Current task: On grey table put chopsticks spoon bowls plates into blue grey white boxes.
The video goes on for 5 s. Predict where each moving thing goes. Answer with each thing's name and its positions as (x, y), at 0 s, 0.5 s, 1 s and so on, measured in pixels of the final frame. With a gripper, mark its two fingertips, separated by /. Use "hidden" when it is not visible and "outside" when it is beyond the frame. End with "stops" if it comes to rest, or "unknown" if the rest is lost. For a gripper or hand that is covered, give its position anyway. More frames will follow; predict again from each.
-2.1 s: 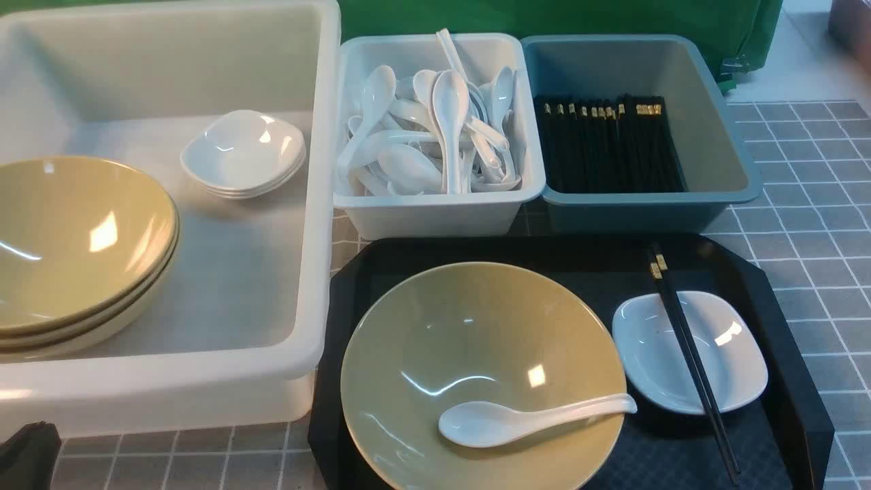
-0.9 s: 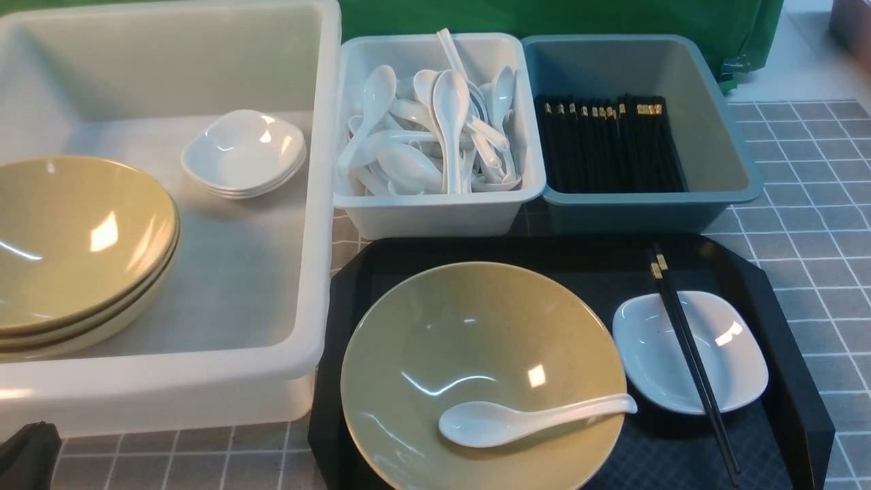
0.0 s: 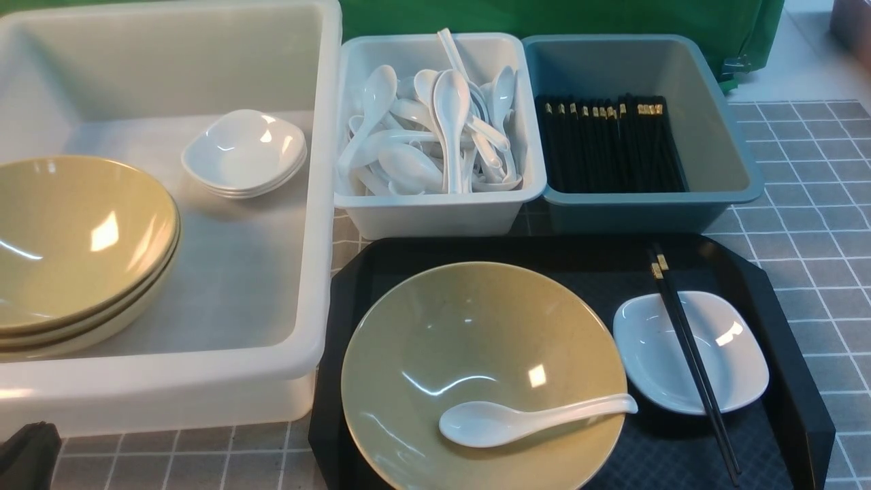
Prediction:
pair of black chopsticks: (694, 362) (694, 362) (694, 362) (694, 362) (694, 362) (694, 362) (694, 362) (702, 359) (720, 299) (703, 127) (676, 48)
robot's left gripper: (42, 440)/(42, 440) (73, 397)/(73, 397) outside outside (329, 280)/(329, 280) (374, 293)/(374, 293) (368, 315)/(368, 315) (368, 316)/(368, 316) (392, 289)/(392, 289) (436, 99)/(436, 99) (461, 45)/(461, 45)
robot's right gripper: outside outside outside outside (775, 363)/(782, 359) (675, 344)/(721, 325) (658, 362)/(703, 347) (671, 355)/(686, 351) (703, 313)/(720, 307) (677, 120)/(695, 115) (655, 11)/(670, 9)

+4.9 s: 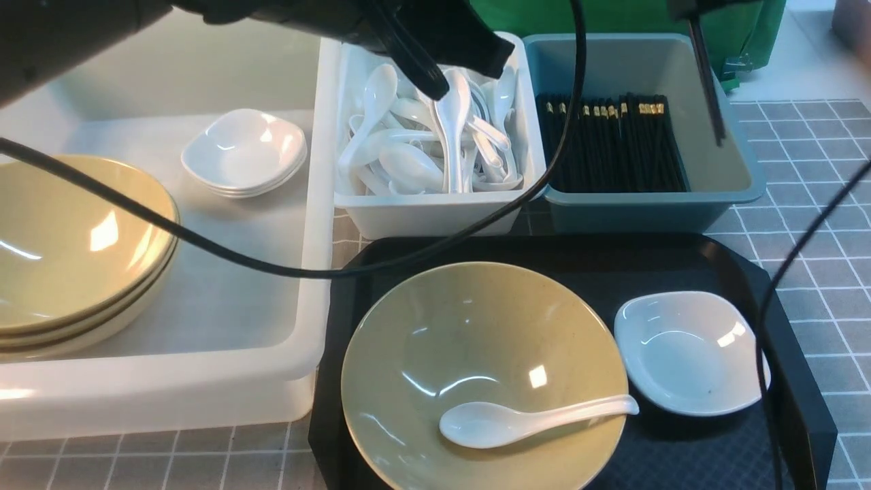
pair of black chopsticks: (695, 30) (629, 95) (628, 135) (627, 143) hidden (627, 143) hidden (627, 143) stops
white soup spoon: (528, 421) (528, 421) (528, 421) (528, 421) (528, 421) (528, 418) (508, 345) (476, 139) (462, 85) (468, 110) (471, 125)
robot's left gripper: (464, 30)/(464, 30) (434, 104)/(434, 104) (376, 129)/(376, 129) (255, 265)/(255, 265) (269, 320)/(269, 320) (272, 342)/(272, 342) (273, 339)/(273, 339) (298, 270)/(298, 270) (329, 307)/(329, 307) (333, 218)/(333, 218) (401, 187)/(408, 191)
robot's right gripper: (667, 13)/(684, 10) (612, 87)/(626, 87) (612, 123)/(655, 115) (578, 113)/(620, 78) (519, 396)/(522, 330) (532, 442)/(527, 386) (522, 404)/(521, 378) (452, 79)/(472, 62) (435, 100)/(468, 89) (481, 17)/outside (674, 196)/(677, 193)

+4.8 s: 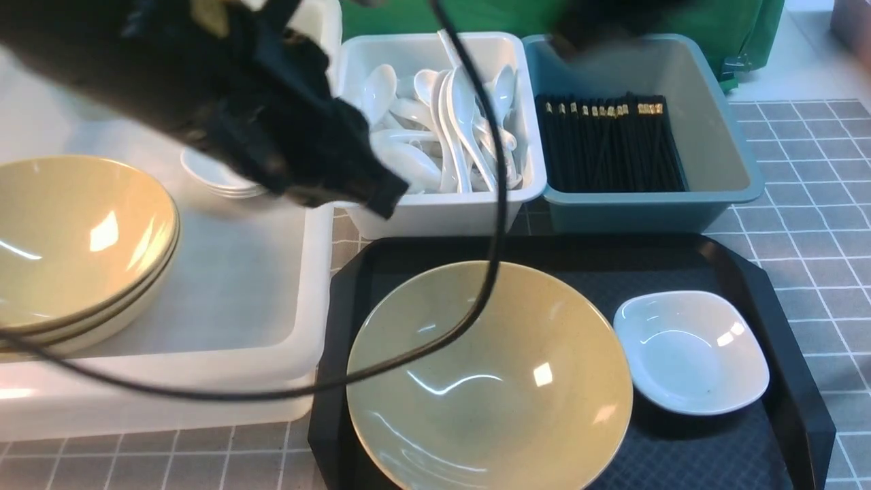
large beige bowl: (490, 378) (490, 378) (490, 378) (503, 365) (415, 174) (118, 176) (57, 222) (55, 232) stops
robot's left gripper: (367, 185)/(367, 185) (391, 228)/(423, 250) (393, 258)/(427, 283) (434, 310)/(440, 314) (306, 102)/(308, 102) outside outside outside (279, 151)/(347, 163) (589, 282)/(646, 312) (617, 320)/(661, 340)
robot's right gripper: (561, 46)/(565, 43) (744, 343)/(747, 339) (742, 337)/(745, 334) (735, 327)/(738, 324) (689, 212)/(692, 208) (481, 216)/(484, 210) (482, 223)/(484, 216) (512, 237)/(514, 229) (724, 267)/(728, 262) outside outside

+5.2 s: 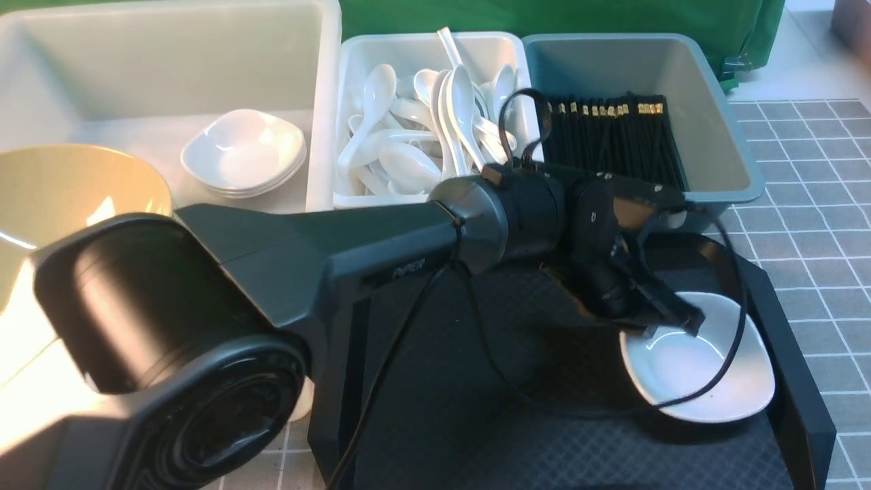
small white dish: (697, 358) (559, 116) (182, 61) (213, 107) (238, 139) (246, 144) stops
robot's left gripper: (641, 327)/(650, 331) (501, 66)/(503, 67) (123, 35)/(125, 35) (187, 109)/(189, 109) (177, 127)/(223, 123) (171, 99)/(212, 98) outside (38, 200)/(38, 200) outside (3, 347)/(3, 347) (3, 347)/(3, 347)
robot's right gripper: outside (830, 303)/(834, 298) (507, 141)/(510, 136) (390, 82)/(394, 77) (398, 94)/(402, 90) (428, 145)/(432, 140) (560, 54)/(564, 48) (708, 181)/(713, 173) (808, 255)/(815, 245) (803, 265)/(812, 253) (801, 275)/(810, 261)

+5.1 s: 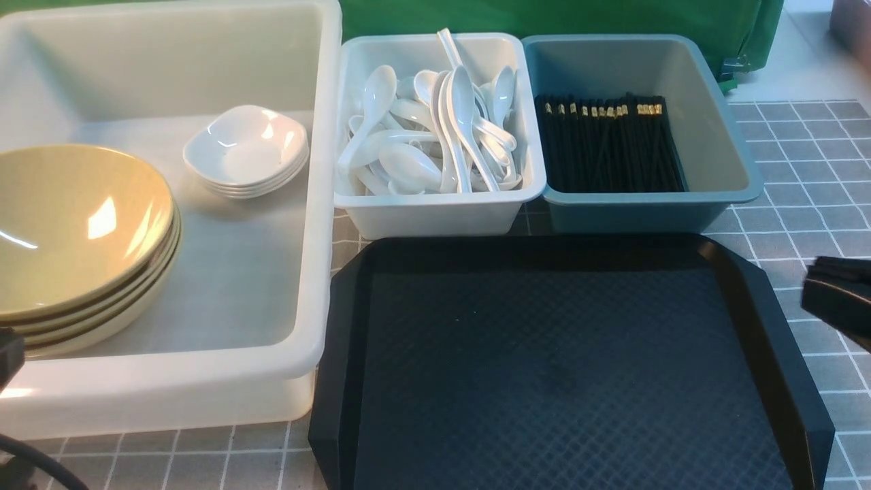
robot's left gripper: (3, 347)/(3, 347) (3, 347)/(3, 347) (3, 347)/(3, 347) (4, 347)/(4, 347) (13, 359)/(13, 359) (7, 409)/(7, 409) (28, 441)/(28, 441) stops
robot's right gripper: (809, 286)/(816, 275) outside outside stops

